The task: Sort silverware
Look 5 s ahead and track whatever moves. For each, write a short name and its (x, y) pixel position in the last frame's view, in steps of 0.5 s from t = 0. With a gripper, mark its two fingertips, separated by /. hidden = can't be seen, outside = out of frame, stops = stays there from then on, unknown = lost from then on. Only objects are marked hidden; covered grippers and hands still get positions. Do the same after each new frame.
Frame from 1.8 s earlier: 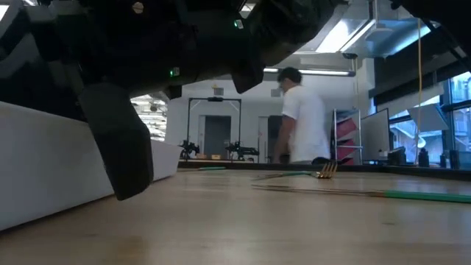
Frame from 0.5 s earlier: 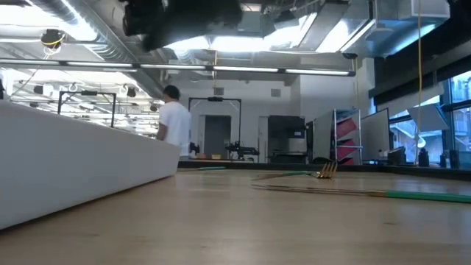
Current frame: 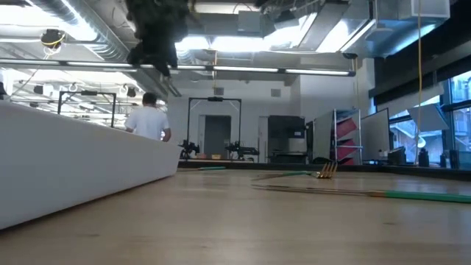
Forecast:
robot's left gripper: (169, 76)/(175, 70) (165, 132)/(176, 130) (158, 156)/(169, 156) (158, 171)/(169, 172) (162, 172)/(163, 172) (170, 159)/(170, 159) (177, 128)/(177, 128) (145, 70)/(145, 70) (30, 7)/(30, 7) outside outside
robot's right gripper: (254, 9)/(254, 11) (296, 42)/(296, 41) (304, 60)/(305, 60) (303, 67)/(304, 67) (302, 67)/(303, 67) (302, 67)/(303, 67) (302, 67)/(303, 67) (298, 63)/(299, 64) (291, 54)/(292, 57) (277, 35)/(276, 40) (277, 23)/(276, 29)

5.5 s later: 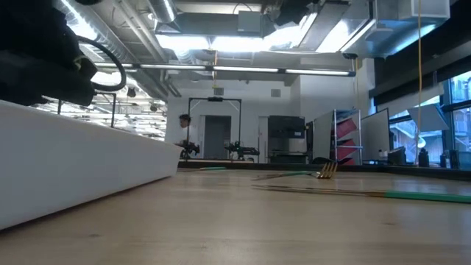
gold fork with green handle: (315, 172) (315, 172) (315, 172) (315, 172) (315, 172) (315, 172) (315, 172) (317, 172) (307, 156) (275, 116) (240, 71)
robot's left gripper: outside (59, 61)/(70, 56) (201, 39)/(204, 36) (229, 53)/(231, 51) (182, 85)/(182, 85) (181, 86)/(181, 86) (181, 86)/(181, 86) (181, 86)/(181, 86) (181, 86)/(181, 86) (171, 83)/(171, 83) (136, 59)/(136, 59)
robot's right gripper: (280, 19)/(278, 25) (286, 19)/(283, 24) (304, 20)/(302, 21) (325, 71)/(328, 75) (313, 127)/(320, 130) (311, 156)/(319, 159) (306, 168)/(315, 170) (313, 173)/(321, 174) (320, 183)/(321, 183) (307, 161)/(308, 161) (230, 73)/(231, 73)

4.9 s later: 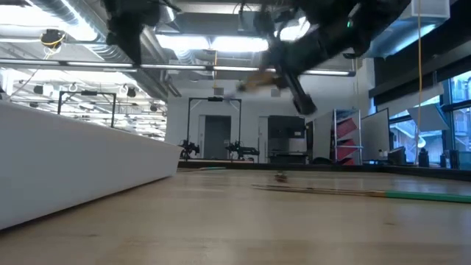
gold fork with green handle: (249, 84) (206, 18) (201, 36) (204, 47) (209, 59) (210, 63) (206, 61) (202, 60) (190, 74) (85, 46) (26, 38)
robot's left gripper: (140, 65)/(140, 65) (131, 40)/(131, 40) (156, 33)/(156, 33) (185, 52)/(185, 52) (180, 66)/(182, 61) (198, 55)/(204, 47) (206, 56)/(212, 47) (215, 50)/(215, 50) (207, 52)/(207, 51) (138, 39)/(138, 39) (82, 57)/(82, 57)
robot's right gripper: (239, 92)/(239, 93) (193, 32)/(193, 32) (192, 38)/(193, 38) (197, 53)/(197, 53) (205, 63)/(205, 64) (211, 65)/(212, 65) (206, 56)/(207, 56) (206, 56)/(206, 57) (195, 46)/(199, 52) (199, 29)/(206, 38) (220, 4)/(225, 13)

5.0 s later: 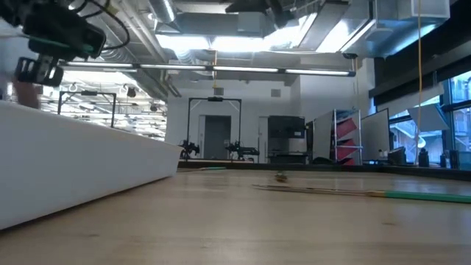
robot's left gripper: (82, 57)/(82, 57) (59, 91)/(59, 91) (23, 132)/(23, 132) (22, 146)/(29, 135) outside/(9, 112) (55, 95)/(62, 78) (40, 124)/(49, 109) (72, 45)/(75, 27) (121, 21)/(119, 5) (129, 37)/(128, 23) (129, 38)/(128, 23)
robot's right gripper: (220, 4)/(225, 13) (225, 19)/(230, 27) (227, 26)/(233, 33) (226, 26)/(232, 33) (227, 29)/(233, 36) (228, 32)/(234, 39) (228, 32)/(234, 39) (224, 25)/(228, 33) (286, 37)/(290, 49) (439, 65)/(453, 68) outside

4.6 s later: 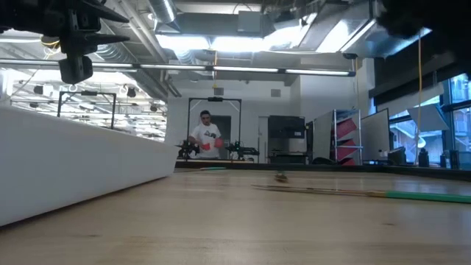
robot's left gripper: (129, 38)/(128, 23) (129, 38)/(128, 23) (129, 38)/(128, 24) (129, 38)/(128, 24) (129, 39)/(129, 24) (135, 42)/(135, 28) (158, 3)/outside (178, 15)/outside outside outside outside
robot's right gripper: outside outside outside outside outside (315, 71)/(316, 71) outside outside outside stops

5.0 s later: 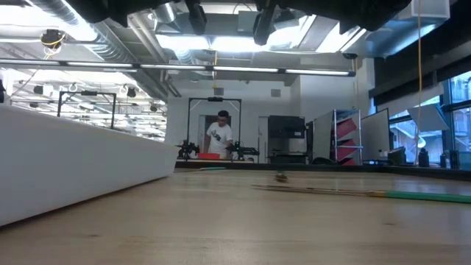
robot's left gripper: outside outside outside outside (195, 16)/(195, 14) (173, 107)/(172, 101) (162, 152)/(159, 150) (158, 167)/(155, 164) (152, 166)/(152, 165) (156, 148)/(156, 148) (172, 111)/(172, 111)
robot's right gripper: outside outside outside outside (223, 20)/(224, 35) (257, 7)/(256, 19) (275, 13)/(275, 24) (280, 30)/(280, 39) (281, 35)/(281, 43) (281, 35)/(281, 44) (278, 43)/(279, 53)

